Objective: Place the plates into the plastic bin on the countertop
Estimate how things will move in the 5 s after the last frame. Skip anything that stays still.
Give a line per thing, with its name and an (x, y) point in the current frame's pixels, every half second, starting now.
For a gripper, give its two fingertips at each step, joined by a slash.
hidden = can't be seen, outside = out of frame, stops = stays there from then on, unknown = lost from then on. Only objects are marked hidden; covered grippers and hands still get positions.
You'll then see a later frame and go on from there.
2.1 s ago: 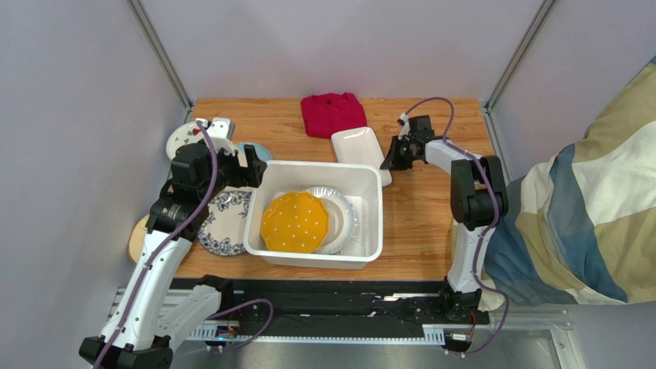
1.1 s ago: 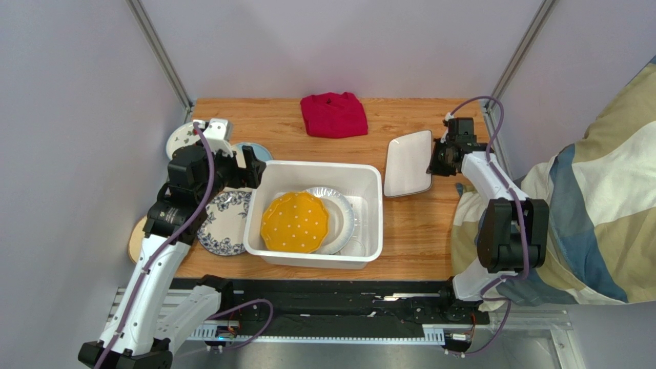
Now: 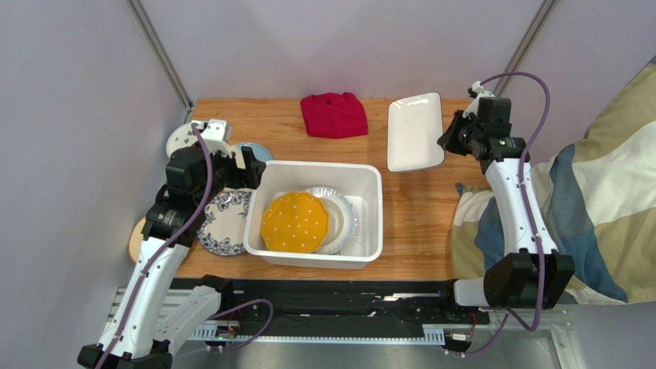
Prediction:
white rectangular plate: (416, 132) (384, 139) (337, 163) (317, 185) (310, 204) (309, 215) (305, 224) (302, 234) (299, 241) stops
right gripper: (437, 141)/(442, 147) (408, 144)/(414, 149) (365, 160)/(370, 164) (344, 176)/(349, 179) (333, 190)/(337, 193) (329, 196)/(333, 199) (325, 202)/(329, 204) (320, 216)/(333, 214) (316, 224)/(336, 220) (319, 216)/(337, 215) (332, 209)/(355, 202)

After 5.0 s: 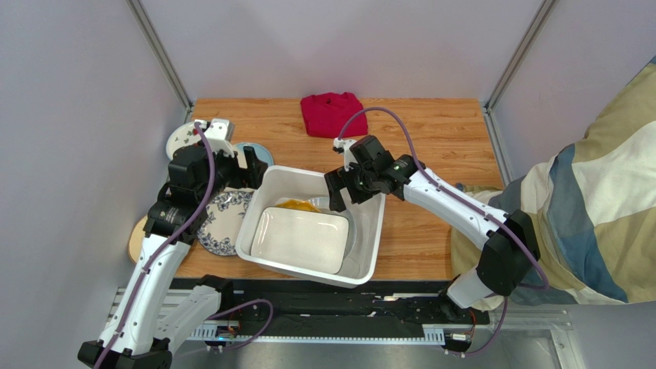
white rectangular plate: (299, 241) (313, 230) (319, 224) stops
white plastic bin: (312, 224) (323, 214) (329, 210) stops
yellow dotted plate: (292, 231) (303, 224) (309, 220) stops
silver-rimmed plate: (319, 231) (330, 219) (336, 215) stops
left gripper: (266, 165)/(251, 147) (268, 165)/(252, 146) (247, 155)/(235, 125) (215, 162)/(199, 133) (217, 171)/(202, 145) (218, 178)/(206, 155) (217, 180)/(213, 172) (215, 177)/(212, 169) (213, 171)/(209, 162) (223, 178)/(208, 149) (223, 182)/(209, 151)
right gripper: (332, 209)/(356, 202) (342, 195)/(364, 190) (341, 179)/(364, 173) (336, 176)/(358, 180) (344, 175)/(373, 186) (345, 176)/(375, 186) (344, 177)/(374, 187) (345, 177)/(374, 187) (345, 176)/(373, 186) (338, 191)/(365, 197) (324, 203)/(347, 209)

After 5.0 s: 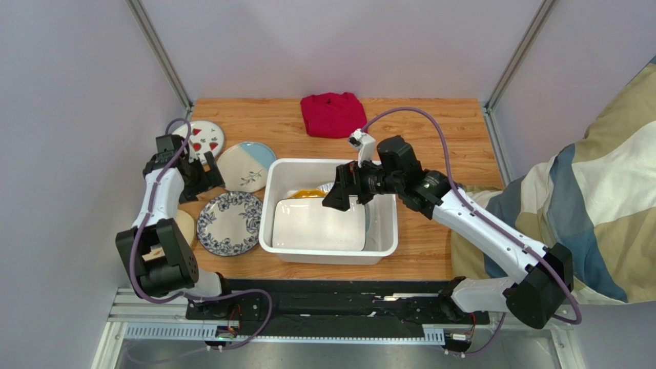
white rectangular plate: (319, 224) (319, 224) (321, 222) (333, 208) (337, 201) (337, 201) (337, 201) (337, 201) (341, 200) (345, 199) (353, 198)
white plastic bin: (329, 210) (329, 210) (331, 208) (340, 194) (345, 188) (345, 188) (345, 188) (345, 188) (350, 187) (356, 185) (363, 184)
blue floral plate: (230, 222) (230, 222) (231, 222) (232, 223) (233, 223) (233, 223) (233, 223) (233, 223) (237, 223) (243, 222) (250, 222)
yellow dotted plate: (309, 220) (309, 220) (311, 218) (321, 206) (326, 199) (326, 199) (326, 199) (326, 199) (329, 197) (334, 196) (341, 195)
silver-rimmed plate: (336, 215) (336, 215) (337, 213) (344, 197) (350, 190) (350, 190) (350, 190) (350, 190) (354, 189) (360, 189) (367, 189)
left gripper: (223, 182)/(209, 152) (237, 181)/(224, 150) (247, 182)/(236, 150) (262, 197)/(253, 165) (268, 212)/(260, 182) (267, 223)/(265, 200) (264, 222)/(265, 210) (265, 220)/(267, 213) (270, 219)/(272, 213) (277, 218)/(279, 212) (284, 215)/(286, 209)
right gripper: (323, 204)/(345, 210) (333, 192)/(356, 194) (334, 183)/(357, 185) (341, 160)/(359, 164) (343, 146)/(363, 152) (350, 127)/(368, 140) (361, 125)/(382, 143) (370, 124)/(391, 146) (369, 131)/(391, 151) (368, 137)/(389, 156) (366, 140)/(388, 158)

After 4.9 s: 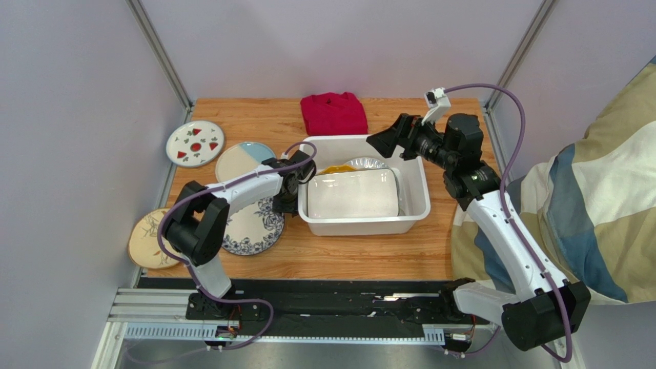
blue floral plate: (250, 222) (250, 222) (247, 223) (240, 223) (239, 223) (238, 223) (238, 223) (238, 223) (236, 224) stops
left gripper: (284, 214)/(286, 208) (282, 222)/(284, 216) (281, 222)/(283, 216) (270, 219)/(274, 213) (251, 200)/(252, 187) (231, 170)/(210, 136) (233, 159)/(213, 125) (240, 162)/(221, 130) stops
right gripper: (366, 139)/(388, 158) (365, 142)/(387, 161) (366, 142)/(390, 162) (362, 147)/(386, 166) (324, 176)/(350, 191) (252, 225)/(276, 227) (248, 218)/(266, 213) (252, 212)/(271, 207) (251, 215)/(266, 211) (260, 210)/(265, 208) (263, 212)/(267, 210)

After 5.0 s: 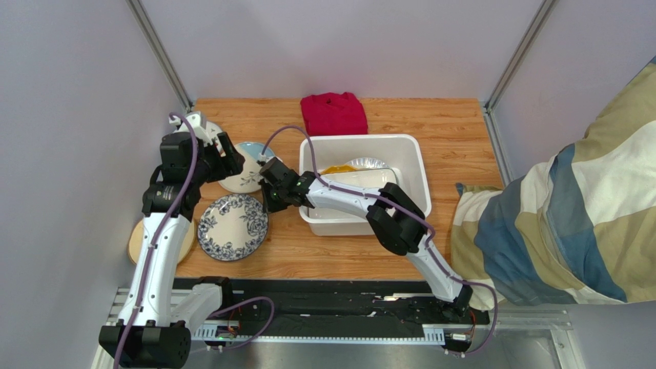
white rectangular plate: (354, 198) (361, 198) (368, 197) (370, 196) (373, 195) (376, 193) (376, 193) (376, 193) (377, 192) (385, 191) (385, 191)
white plastic bin: (364, 184) (372, 184) (379, 183) (382, 183) (384, 182) (388, 180) (388, 180) (388, 180) (390, 180) (397, 179) (397, 179)
blue floral plate: (233, 227) (255, 214) (263, 212) (268, 211) (269, 210) (273, 204) stops
yellow dotted plate: (342, 195) (350, 195) (357, 194) (359, 193) (362, 192) (366, 190) (366, 190) (366, 190) (366, 190) hidden hidden
silver-rimmed plate: (368, 189) (374, 188) (381, 187) (383, 187) (385, 186) (391, 184) (391, 184) (391, 184) (392, 184) (401, 184) (401, 184)
left gripper: (244, 162)/(224, 132) (246, 166)/(226, 137) (253, 185)/(231, 157) (253, 205)/(234, 178) (251, 213)/(235, 191) (250, 212)/(239, 197) (250, 212)/(242, 202) (249, 212)/(244, 205) stops
right gripper: (263, 212)/(268, 210) (281, 197)/(285, 196) (289, 198)/(293, 197) (292, 197)/(296, 196) (295, 195)/(299, 194) (299, 187)/(303, 187) (299, 182)/(304, 182) (294, 182)/(302, 182) (287, 186)/(297, 184) (288, 186)/(297, 184) (283, 182)/(291, 182)

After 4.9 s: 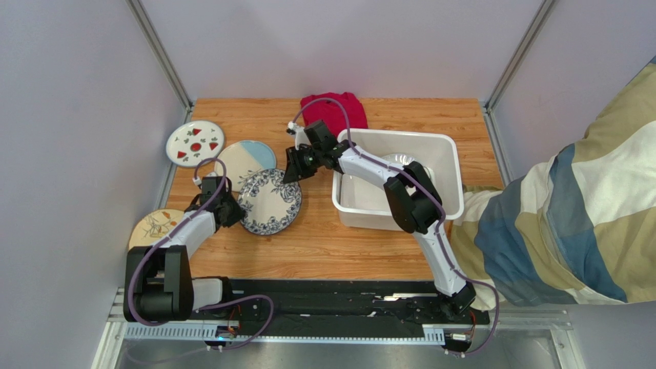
blue floral plate: (270, 202) (269, 208) (273, 211) (278, 206) (293, 195) (292, 177) (325, 150) (384, 143) (381, 162) (376, 172) (377, 174)
left gripper: (246, 214)/(242, 209) (246, 218)/(239, 208) (251, 214)/(237, 193) (258, 194)/(234, 170) (251, 166)/(223, 141) (248, 156)/(223, 129) (245, 147)/(222, 119) (244, 145)/(224, 116) (247, 148)/(227, 120) stops
right gripper: (283, 181)/(291, 181) (285, 188)/(292, 188) (291, 192)/(297, 194) (296, 190)/(301, 192) (308, 182)/(312, 183) (312, 162)/(316, 165) (347, 130)/(353, 136) (411, 130)/(416, 135) (407, 149)/(412, 153) (401, 158)/(407, 162) (403, 164)/(410, 168)

